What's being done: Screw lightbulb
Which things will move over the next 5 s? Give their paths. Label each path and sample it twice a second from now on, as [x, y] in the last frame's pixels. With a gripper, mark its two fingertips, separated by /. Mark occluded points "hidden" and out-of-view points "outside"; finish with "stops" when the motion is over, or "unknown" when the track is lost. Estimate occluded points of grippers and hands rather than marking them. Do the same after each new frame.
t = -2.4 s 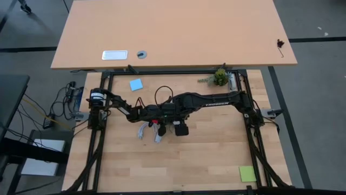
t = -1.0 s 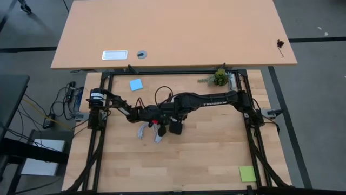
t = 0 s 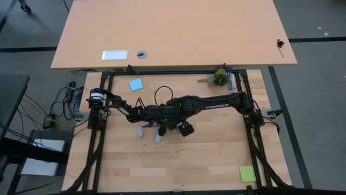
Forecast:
robot's right gripper: [180, 126]/[174, 115] [181, 127]/[175, 117] [175, 127]/[181, 117] [176, 128]/[177, 116] [179, 126]/[172, 116] [182, 127]/[175, 118] [177, 128]/[180, 117] [178, 128]/[180, 116] [182, 127]/[177, 115] [182, 127]/[173, 118] [179, 127]/[175, 117]

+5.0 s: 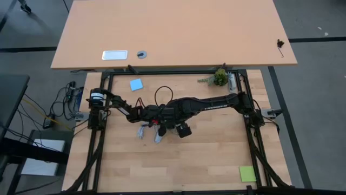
robot's left gripper: [174, 122]/[174, 122] [175, 121]/[175, 121] [174, 121]/[174, 121] [171, 119]/[172, 120] [169, 118]/[170, 119] [169, 119]/[169, 120] [169, 119]/[170, 119] [166, 116]/[166, 116] [164, 117]/[164, 117] [161, 122]/[161, 122] [159, 124]/[159, 124]
robot's right gripper: [179, 127]/[175, 117] [176, 127]/[180, 116] [179, 127]/[179, 115] [178, 126]/[177, 114] [171, 128]/[170, 116] [174, 124]/[174, 112] [174, 136]/[173, 125] [176, 130]/[176, 129] [182, 124]/[182, 124] stops

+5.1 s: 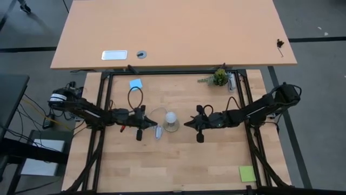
robot's left gripper: [158, 123]/[158, 124] [152, 120]/[152, 120] [149, 116]/[149, 116] [148, 117]/[148, 117] [146, 120]/[146, 120] [143, 119]/[143, 119] [142, 117]/[142, 117] [142, 117]/[142, 117] [143, 116]/[143, 116] [145, 117]/[145, 117] [148, 116]/[148, 117]
robot's right gripper: [185, 124]/[185, 124] [188, 120]/[188, 120] [186, 112]/[186, 112] [186, 120]/[186, 119] [189, 119]/[189, 119] [195, 118]/[195, 118] [196, 119]/[196, 119] [195, 116]/[195, 116] [195, 114]/[195, 114] stops

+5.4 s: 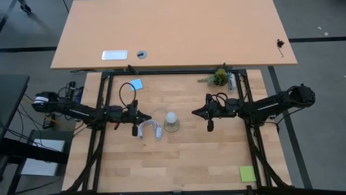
white light bulb: [171, 118] [171, 118] [171, 118] [171, 117] [172, 117] [172, 117] hidden [176, 115] stops
lamp socket with round base: [171, 125] [171, 125] [171, 125] [172, 125] [172, 124] [173, 124] [174, 123] [175, 122] [176, 121] stops
robot's left gripper: [151, 117]/[152, 118] [159, 119]/[159, 120] [163, 119]/[164, 124] [167, 117]/[168, 122] [169, 118]/[170, 123] [170, 120]/[171, 125] [171, 118]/[172, 123] [171, 118]/[172, 122] [172, 118]/[172, 122] [173, 119]/[174, 121] [174, 121]/[174, 122]
robot's right gripper: [192, 112]/[192, 112] [189, 110]/[189, 110] [188, 109]/[188, 109] [184, 105]/[184, 103] [175, 109]/[177, 101] [173, 117]/[174, 106] [171, 118]/[175, 109] [171, 119]/[177, 110] stops

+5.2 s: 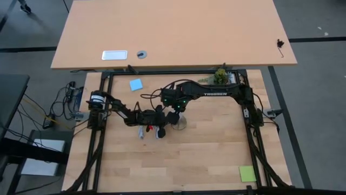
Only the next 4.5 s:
bundled white power cord: [150, 128] [150, 133] [150, 133] [150, 133] [150, 133] [150, 136] [151, 141] stops

